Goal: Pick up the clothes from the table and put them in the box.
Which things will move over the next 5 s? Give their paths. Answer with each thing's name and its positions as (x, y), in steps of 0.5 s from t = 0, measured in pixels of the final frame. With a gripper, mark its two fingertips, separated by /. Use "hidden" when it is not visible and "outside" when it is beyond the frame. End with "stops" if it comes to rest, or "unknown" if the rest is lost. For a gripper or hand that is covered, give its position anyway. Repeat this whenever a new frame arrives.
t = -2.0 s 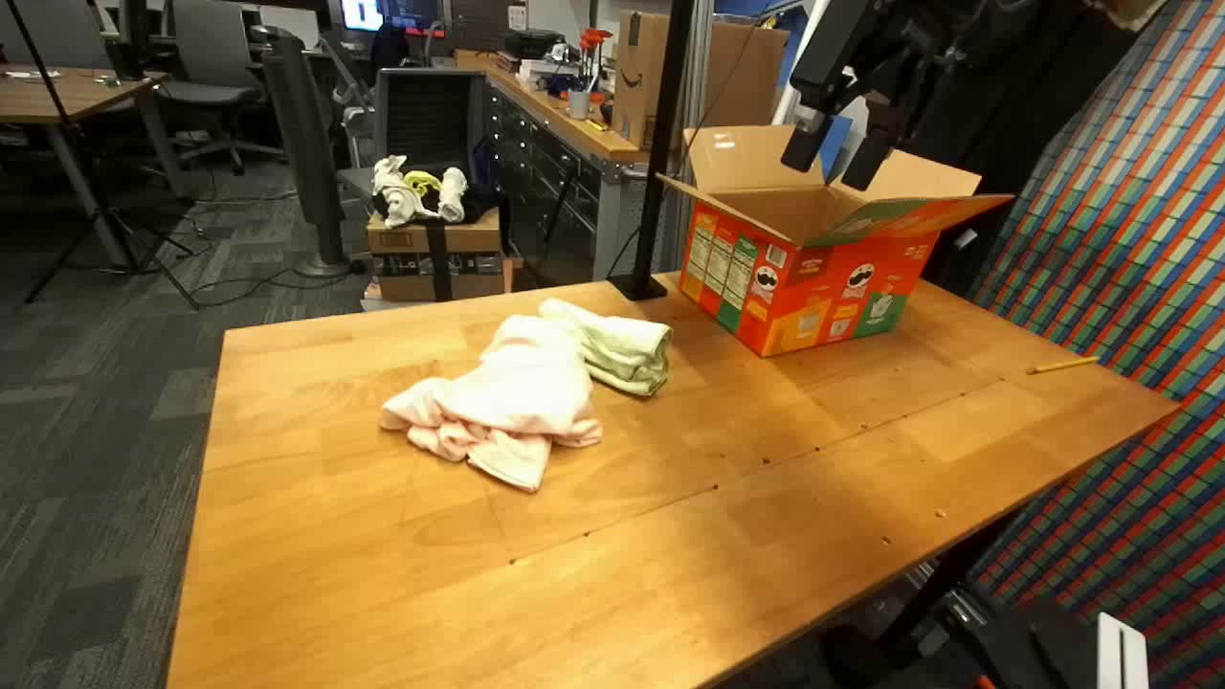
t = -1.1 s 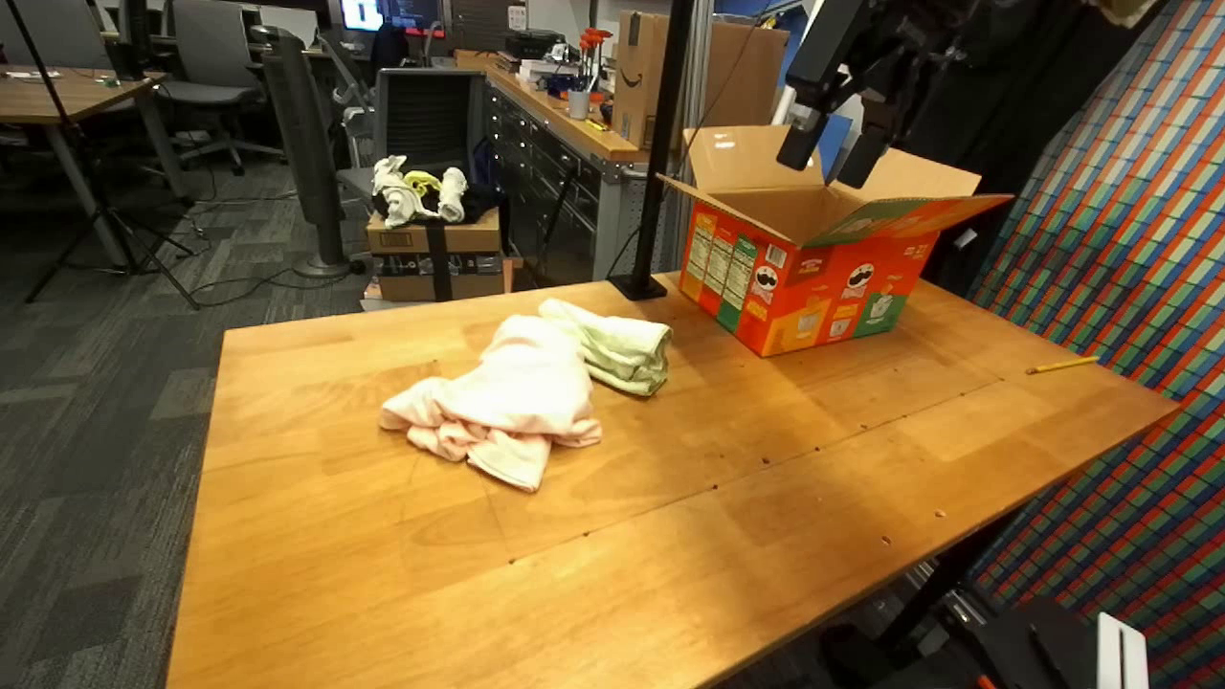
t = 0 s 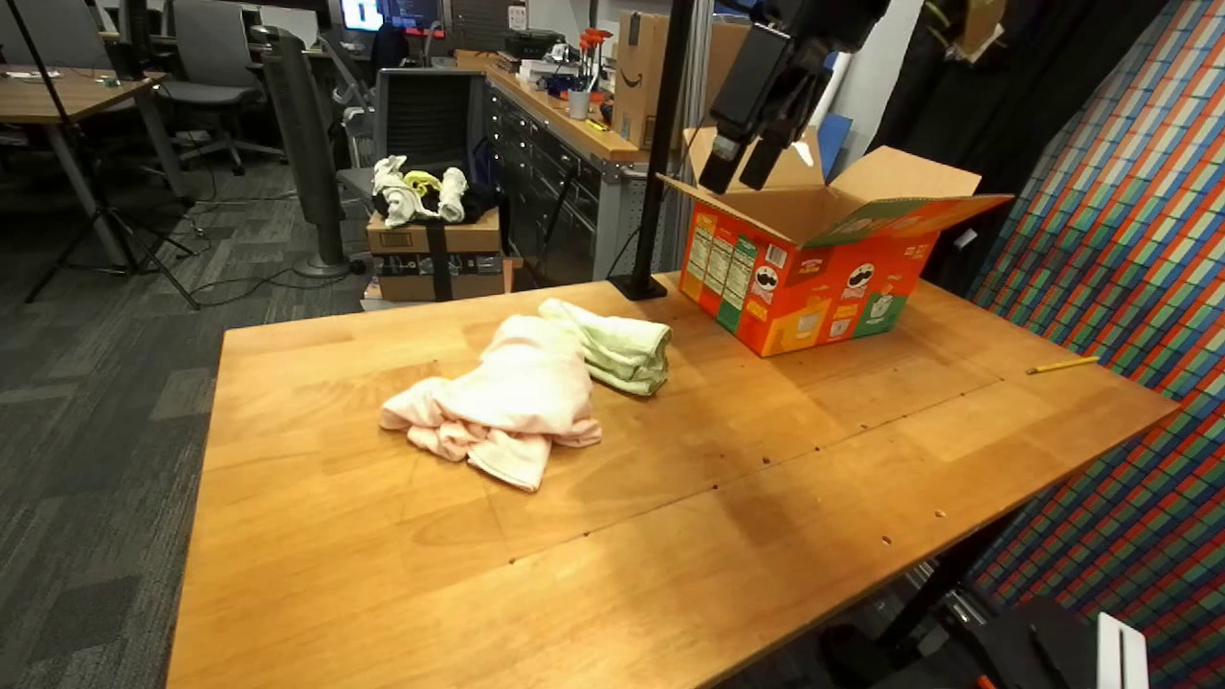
gripper: (749, 185)/(714, 190) (665, 218)/(630, 230) (601, 212)/(574, 233) (567, 208)/(550, 233) (523, 291)/(508, 326) (509, 320)/(487, 359) (526, 324)/(500, 362) (562, 349)/(545, 394) (577, 362)/(563, 409) (588, 390)/(574, 437) (579, 409)/(569, 437)

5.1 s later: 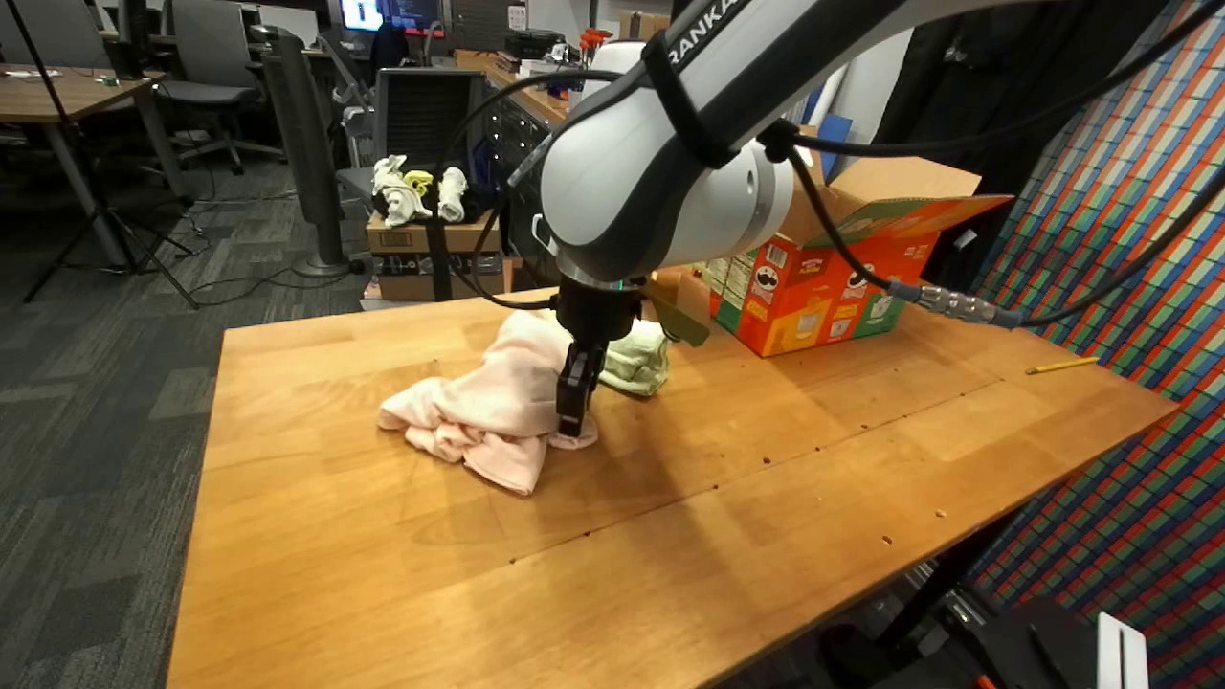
pink cloth: (500, 404) (529, 383) (559, 362) (598, 295) (574, 189) (603, 135) (654, 102) (709, 81) (768, 83) (808, 84) hidden
gripper: (576, 413)/(569, 433) (572, 394)/(571, 397) (588, 293)/(585, 296) (622, 206)/(619, 208) (609, 93)/(604, 95) (613, 2)/(609, 2) outside outside outside (844, 15)/(840, 16) (834, 83)/(827, 84)

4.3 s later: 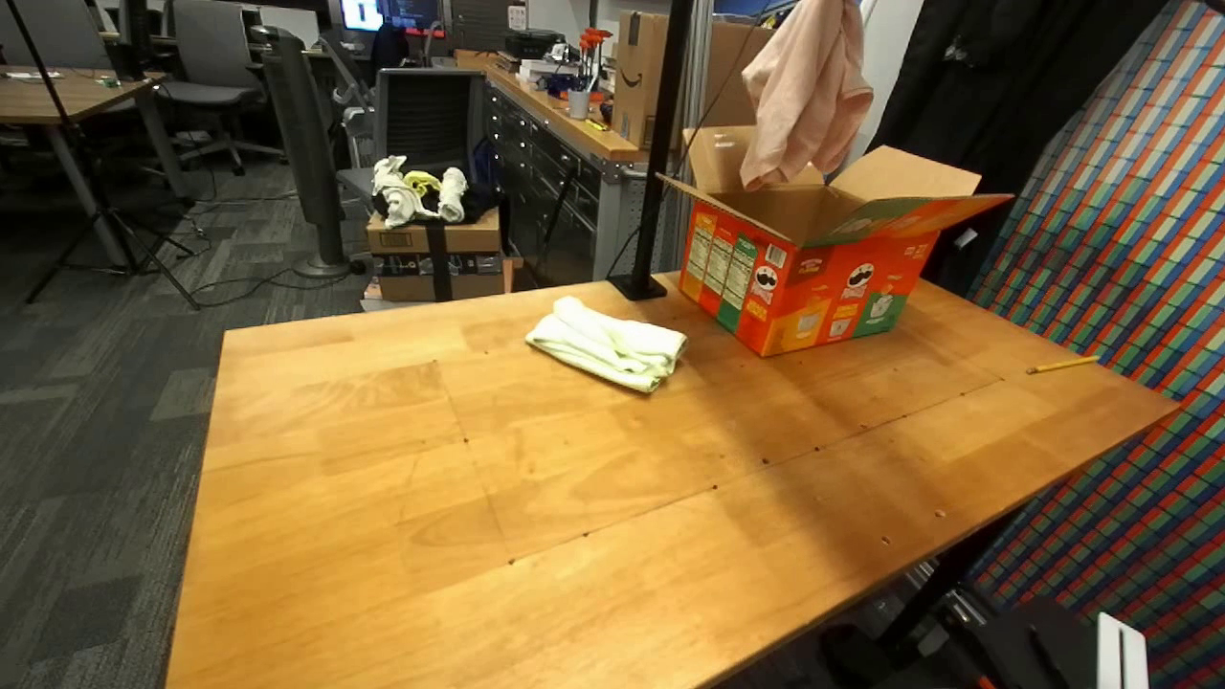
gripper: outside (836, 64)/(831, 64) (842, 91)/(820, 94) (843, 90)/(821, 93) (831, 97)/(792, 103) (765, 110)/(719, 123) (738, 134)/(699, 153) (717, 183)/(685, 208) (677, 193)/(654, 228) (690, 217)/(678, 255) (686, 246)/(678, 287)

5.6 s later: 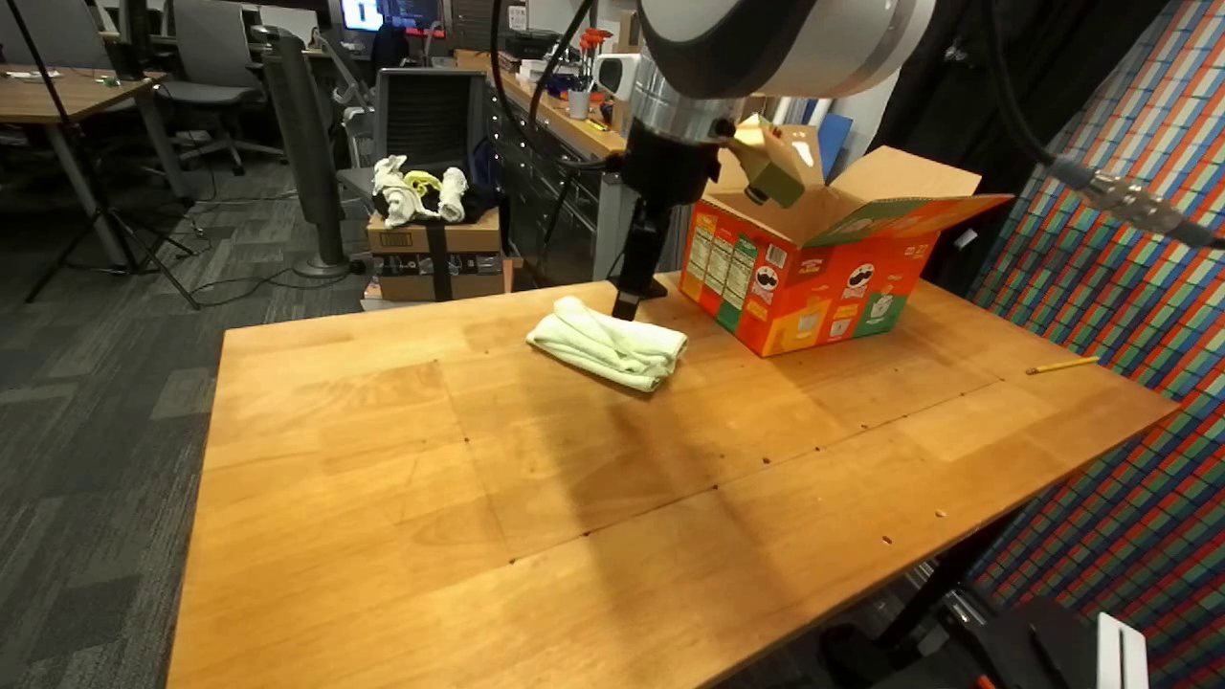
light green cloth: (607, 346) (607, 346) (607, 346) (607, 346) (607, 346) (608, 346) (612, 337) (629, 286) (660, 192) (682, 149) (709, 116)
gripper: (632, 270)/(623, 315) (600, 274)/(587, 316) (609, 292)/(595, 329) (620, 311)/(608, 348) (631, 328)/(620, 364) (634, 348)/(629, 367) (633, 341)/(632, 345) (644, 269)/(643, 273) (682, 163)/(680, 167) (714, 113)/(711, 116) (725, 78)/(722, 81)

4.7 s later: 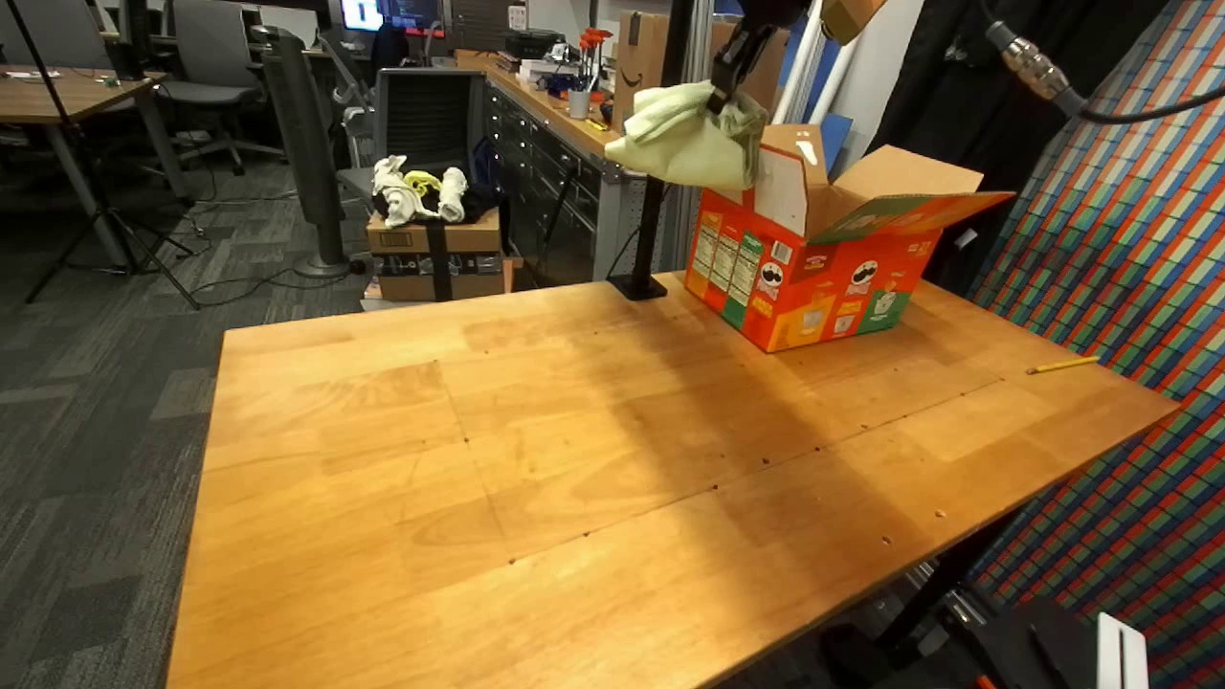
light green cloth: (689, 138) (719, 105) (749, 71) (796, 59) (828, 86) (832, 130) (840, 175) (827, 210) hidden hidden hidden
gripper: (719, 105)/(716, 109) (729, 53)/(725, 56) (755, 4)/(752, 7) (825, 27)/(821, 30) (855, 48)/(851, 51) (848, 104)/(844, 106) (857, 150)/(853, 152) (848, 186)/(844, 188) (843, 191)/(831, 201) stops

